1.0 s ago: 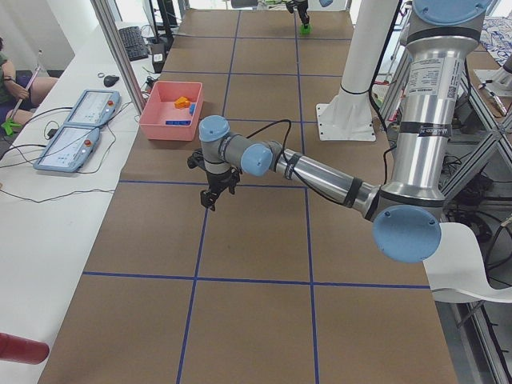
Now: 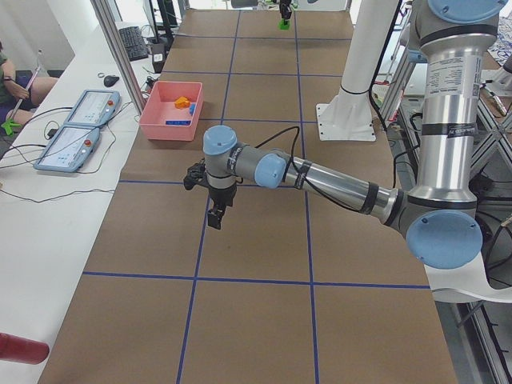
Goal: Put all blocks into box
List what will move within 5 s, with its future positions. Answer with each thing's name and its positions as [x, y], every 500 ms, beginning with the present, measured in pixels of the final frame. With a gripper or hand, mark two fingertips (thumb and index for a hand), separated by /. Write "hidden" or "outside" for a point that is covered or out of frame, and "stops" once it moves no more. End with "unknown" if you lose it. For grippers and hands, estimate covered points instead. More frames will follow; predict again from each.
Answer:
green block: [284, 25] [259, 20] [236, 20] [215, 32] [199, 51] [187, 77] [178, 98] [177, 106] [177, 114] stops
hand on the right: [27, 92]/[28, 98] [27, 92]/[28, 98] [27, 92]/[28, 98] [27, 92]/[28, 98] [27, 92]/[28, 98] [27, 92]/[28, 98] [27, 92]/[28, 98] [27, 92]/[28, 98] [27, 92]/[28, 98] [32, 94]/[35, 98] [37, 96]/[43, 99]
robot's left gripper: [218, 228]/[229, 207] [220, 257]/[231, 233] [231, 274]/[239, 247] [236, 272]/[243, 243] [239, 273]/[246, 244] stops
robot's right gripper: [286, 26]/[284, 24] [261, 22]/[260, 19] [237, 19]/[236, 16] [215, 31]/[214, 28] [197, 49]/[197, 45] [182, 74]/[183, 70] [178, 100]/[179, 96] [176, 98]/[179, 90] [184, 67]/[186, 55] [211, 42]/[211, 33] [238, 20]/[236, 12]

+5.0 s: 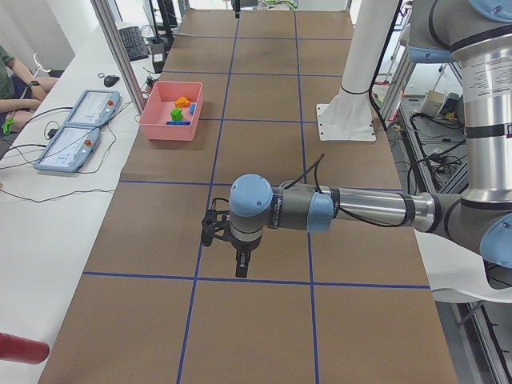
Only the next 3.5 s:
robot's right gripper: [239, 19]/[237, 12] [262, 10]/[259, 3] [269, 9]/[266, 2] stops

